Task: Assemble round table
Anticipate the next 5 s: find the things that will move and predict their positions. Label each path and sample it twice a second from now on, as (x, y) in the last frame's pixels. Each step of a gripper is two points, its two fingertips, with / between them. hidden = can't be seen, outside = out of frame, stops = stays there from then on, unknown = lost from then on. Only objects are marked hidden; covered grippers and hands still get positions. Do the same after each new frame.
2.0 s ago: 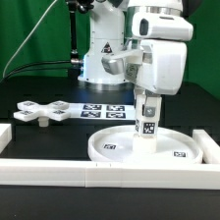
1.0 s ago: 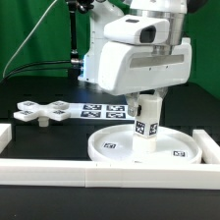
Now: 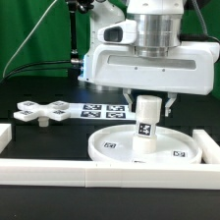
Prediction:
gripper: (137, 112)/(161, 114) (143, 112)/(159, 116) (145, 112)/(160, 117) (136, 114)/(169, 116) (133, 115)/(170, 112) (132, 116)/(167, 110) (139, 116)/(164, 107) (140, 117)/(157, 106) (146, 118)/(149, 107) (145, 117)/(144, 108) (143, 116)/(147, 108)

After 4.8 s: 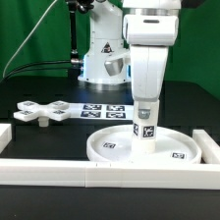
gripper: (144, 116)/(144, 109) (139, 114)/(150, 107) (135, 114)/(153, 109) (133, 110)/(156, 110) (135, 108)/(158, 111) (139, 107)/(157, 112) (145, 107)/(155, 114) (150, 106)/(154, 114) (146, 104)/(156, 116) (140, 106)/(163, 114) (136, 107)/(171, 110)

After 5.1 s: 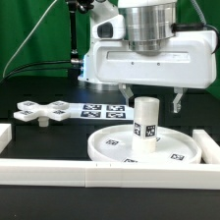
gripper: (135, 107)/(170, 110) (133, 110)/(171, 108) (134, 113)/(169, 107) (138, 116)/(164, 107) (139, 118)/(157, 107) (141, 117)/(150, 109) (139, 116)/(151, 110) (136, 114)/(156, 110) (134, 113)/(158, 111) (135, 112)/(158, 113) (132, 112)/(163, 115)

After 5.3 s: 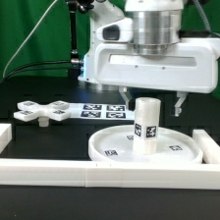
gripper: (136, 109)/(172, 113) (131, 100)/(166, 102) (128, 95)/(164, 95) (115, 91)/(150, 91) (89, 92)/(123, 91) (78, 92)/(112, 91) (53, 93)/(86, 92) (47, 96)/(79, 96) (31, 101)/(63, 100) (24, 104)/(56, 104) (22, 107)/(54, 106)

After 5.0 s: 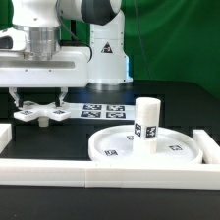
white cross-shaped table base: (42, 112) (42, 112) (42, 112) (54, 106) (94, 86) (118, 75) (135, 69) (145, 71) (149, 84) (149, 92) (148, 96)
gripper: (22, 107)/(54, 106) (25, 109)/(56, 108) (27, 111)/(54, 110) (33, 110)/(54, 109) (78, 85)/(100, 84) (113, 64)/(138, 64) (118, 66)/(144, 65) (130, 68)/(157, 68) (135, 80)/(162, 80) (135, 88)/(161, 87) (135, 93)/(161, 93)

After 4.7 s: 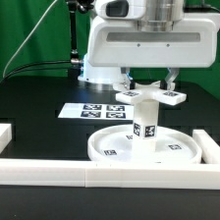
gripper: (135, 91)/(160, 90) (135, 93)/(161, 93) (135, 93)/(161, 93) (136, 93)/(162, 95) (140, 92)/(160, 97) (143, 91)/(157, 98) (149, 92)/(151, 98) (152, 93)/(148, 98) (158, 77)/(154, 81) (152, 77)/(165, 83) (148, 77)/(174, 81)

